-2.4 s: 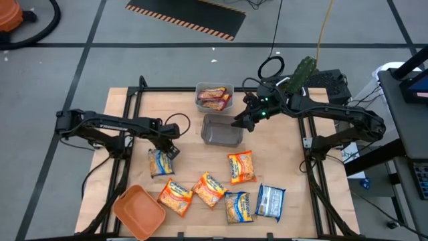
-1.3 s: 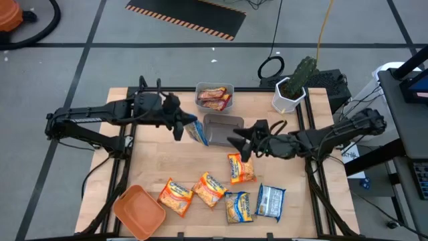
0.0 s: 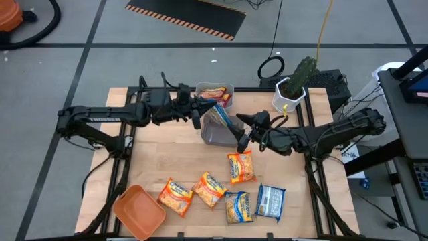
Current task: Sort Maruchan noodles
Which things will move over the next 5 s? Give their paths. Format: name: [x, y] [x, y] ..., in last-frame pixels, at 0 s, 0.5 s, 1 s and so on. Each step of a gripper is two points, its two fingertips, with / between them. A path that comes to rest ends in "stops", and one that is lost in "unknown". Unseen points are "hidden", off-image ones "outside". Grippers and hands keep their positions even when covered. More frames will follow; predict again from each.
blue noodle packet: [218, 114] [217, 114] [216, 114] [216, 113] [217, 114] [219, 120] [223, 119] [227, 113] [226, 118] [225, 122] [225, 125]
robot's left gripper: [216, 101]/[216, 101] [217, 103]/[217, 103] [216, 102]/[216, 102] [216, 103]/[216, 103] [216, 103]/[216, 104] [206, 101]/[210, 106] [192, 110]/[197, 115] [190, 114]/[195, 119] [192, 116]/[197, 121] [192, 120]/[197, 126] [192, 122]/[197, 128]
robot's right gripper: [229, 123]/[237, 114] [228, 122]/[237, 113] [216, 123]/[224, 113] [216, 117]/[221, 111] [216, 118]/[219, 114] [222, 125]/[225, 121] [228, 122]/[230, 120] [232, 117]/[236, 116] [230, 124]/[233, 121] [229, 125]/[232, 123] [228, 128]/[231, 125]

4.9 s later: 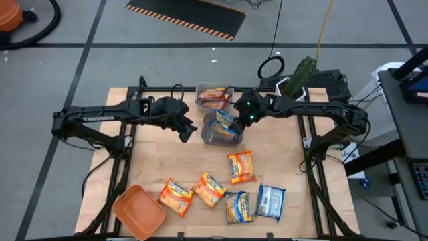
blue noodle packet: [225, 125] [224, 126] [225, 129] [226, 131] stops
robot's left gripper: [192, 122]/[197, 128] [192, 122]/[197, 128] [192, 122]/[197, 128] [192, 123]/[197, 129] [192, 123]/[197, 129] [192, 124]/[195, 131] [190, 125]/[193, 133] [189, 125]/[192, 133] [190, 126]/[194, 134] [191, 128]/[194, 135] [194, 130]/[197, 138]
robot's right gripper: [228, 127]/[231, 125] [228, 129]/[231, 127] [230, 132]/[232, 129] [230, 131]/[233, 128] [230, 128]/[234, 123] [238, 148]/[242, 145] [260, 176]/[267, 173] [262, 178]/[270, 174] [261, 184]/[267, 179] [259, 190]/[264, 186] [260, 190]/[260, 190]

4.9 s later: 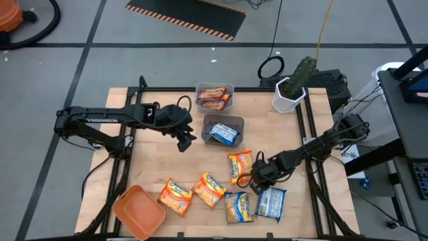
blue noodle packet: [271, 203] [258, 195] [242, 166] [246, 135] [238, 123] [232, 118] [230, 116] [231, 116] [231, 114] [231, 116] [228, 125]
robot's left gripper: [193, 130]/[196, 138] [195, 130]/[199, 138] [204, 133]/[206, 141] [214, 129]/[216, 139] [216, 114]/[221, 131] [218, 106]/[225, 121] [223, 112]/[228, 126] [225, 112]/[230, 122] [225, 113]/[228, 118] [222, 113]/[223, 119] [219, 119]/[220, 126]
robot's right gripper: [261, 189]/[263, 188] [254, 185]/[254, 185] [245, 158]/[245, 158] [252, 126]/[252, 126] [247, 111]/[247, 111] [238, 107]/[238, 107] [234, 105]/[234, 105] [233, 107]/[233, 107] [233, 105]/[233, 105] [246, 93]/[247, 93] [255, 97]/[256, 96]

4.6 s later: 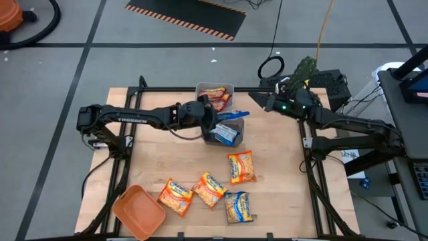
blue noodle packet: [231, 116] [227, 127] stops
robot's left gripper: [222, 113]/[223, 119] [218, 119]/[219, 125] [216, 123]/[216, 130] [216, 126]/[217, 138] [206, 127]/[209, 138] [201, 127]/[205, 137] [199, 125]/[204, 134] [201, 124]/[207, 131] [205, 121]/[212, 129] [206, 122]/[213, 129] [206, 124]/[212, 133]
robot's right gripper: [249, 93]/[250, 92] [255, 98]/[256, 98] [255, 98]/[256, 97] [253, 106]/[254, 106] [252, 124]/[254, 124] [251, 144]/[254, 143] [256, 159]/[261, 155] [253, 157]/[257, 153] [249, 154]/[253, 152] [243, 153]/[248, 153] [245, 152]/[247, 152]

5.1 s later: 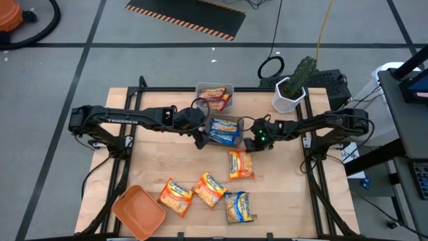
orange noodle packet: [241, 165] [239, 153] [237, 141] [239, 132] [243, 123] [241, 112] [233, 113] [225, 114] [207, 129] [187, 149] [167, 168]
robot's left gripper: [205, 125]/[210, 134] [207, 131]/[211, 140] [222, 123]/[225, 134] [222, 110]/[226, 124] [226, 107]/[228, 119] [229, 102]/[229, 116] [228, 106]/[229, 117] [229, 115]/[224, 124] [226, 114]/[225, 118] [211, 131]/[211, 134] [169, 166]/[169, 171]
robot's right gripper: [246, 151]/[246, 151] [241, 144]/[241, 144] [241, 133]/[241, 133] [244, 122]/[244, 122] [249, 111]/[249, 111] [242, 97]/[242, 97] [232, 95]/[232, 95] [231, 96]/[231, 96] [232, 89]/[232, 88] [239, 86]/[238, 85] [245, 81]/[245, 80]

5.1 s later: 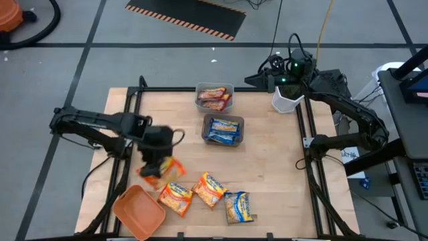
orange noodle packet: [163, 172] [134, 188] [130, 196] [136, 206] [141, 212] [144, 214] stops
robot's left gripper: [161, 172]/[160, 177] [133, 190]/[127, 195] [130, 198]/[124, 203] [133, 205]/[126, 209] [135, 195]/[124, 206] [145, 175]/[135, 189] [162, 151]/[156, 165] [185, 135]/[186, 149] [188, 135]/[194, 144] [186, 146]/[194, 154] [186, 151]/[192, 160]
robot's right gripper: [245, 80]/[245, 79] [242, 77]/[243, 77] [239, 80]/[239, 79] [241, 77]/[242, 76] [241, 79]/[241, 79] [232, 91]/[232, 91] [224, 120]/[224, 120] [226, 144]/[227, 144] [239, 165]/[240, 163] [242, 164]/[243, 161] [237, 175]/[239, 173]

